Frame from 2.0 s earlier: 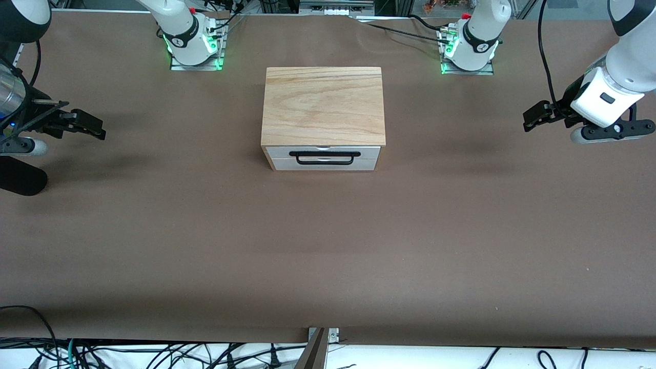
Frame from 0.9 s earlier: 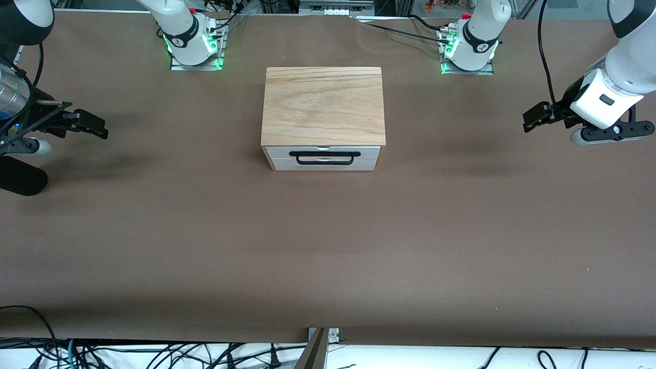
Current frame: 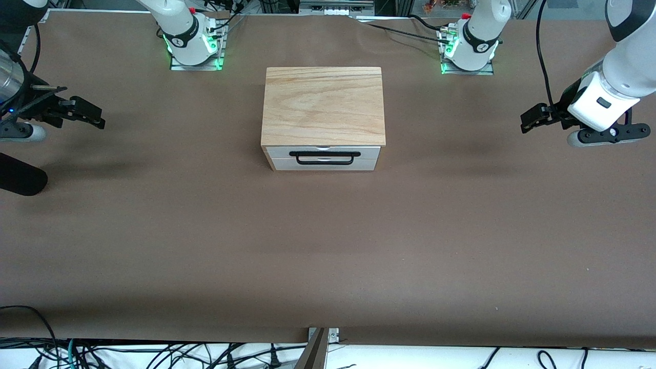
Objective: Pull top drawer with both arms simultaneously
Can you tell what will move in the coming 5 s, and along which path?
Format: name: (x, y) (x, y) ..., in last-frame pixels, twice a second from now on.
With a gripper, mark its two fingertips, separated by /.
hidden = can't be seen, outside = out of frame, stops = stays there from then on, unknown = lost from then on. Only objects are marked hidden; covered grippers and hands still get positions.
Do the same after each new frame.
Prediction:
robot's left gripper: (524, 129)/(561, 125) (522, 134)/(559, 131) (470, 181)/(496, 181) (406, 189)/(418, 191) (362, 174)/(368, 180) (355, 155)/(356, 167) (349, 155)/(349, 164) stops
robot's right gripper: (63, 125)/(102, 125) (135, 143)/(159, 142) (212, 168)/(222, 165) (262, 173)/(263, 164) (292, 169)/(291, 163) (300, 160)/(298, 155) stops

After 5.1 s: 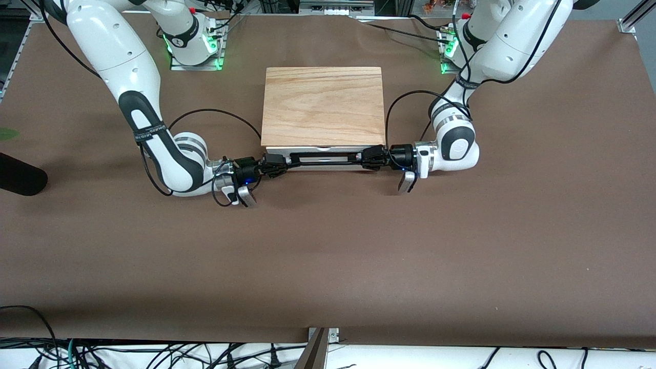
wooden drawer with white front and black handle: (324, 121) (324, 129) (324, 141) (324, 150) (324, 159) (324, 165) stops
robot's left gripper: (348, 159)/(348, 161) (348, 168)/(348, 171) (349, 180)/(349, 182) (349, 188)/(349, 190) (350, 199)/(350, 200) (350, 205)/(350, 207) (350, 205)/(350, 207) (356, 210)/(355, 212) (363, 210)/(362, 212) (378, 208)/(382, 210) (423, 187)/(440, 193)
robot's right gripper: (300, 161)/(300, 159) (300, 171)/(300, 169) (300, 183)/(300, 181) (300, 190)/(299, 189) (300, 201)/(300, 200) (301, 208)/(300, 207) (301, 208)/(300, 207) (285, 222)/(282, 218) (273, 224)/(268, 216) (228, 211)/(238, 203) (140, 175)/(172, 165)

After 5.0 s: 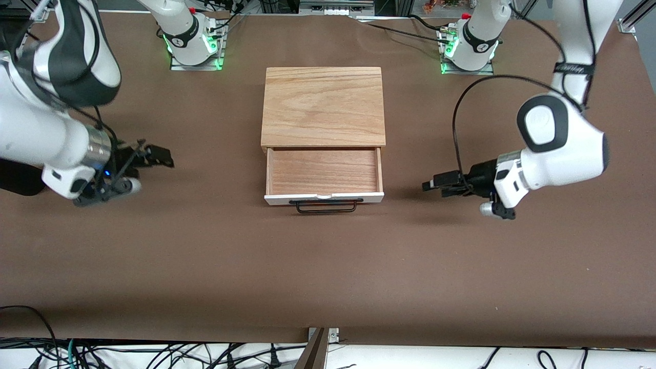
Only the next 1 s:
robot's left gripper: (423, 187)/(441, 193) (473, 146)/(506, 156) (517, 111)/(557, 118)
robot's right gripper: (139, 174)/(170, 164) (73, 126)/(111, 128) (60, 128)/(97, 132)

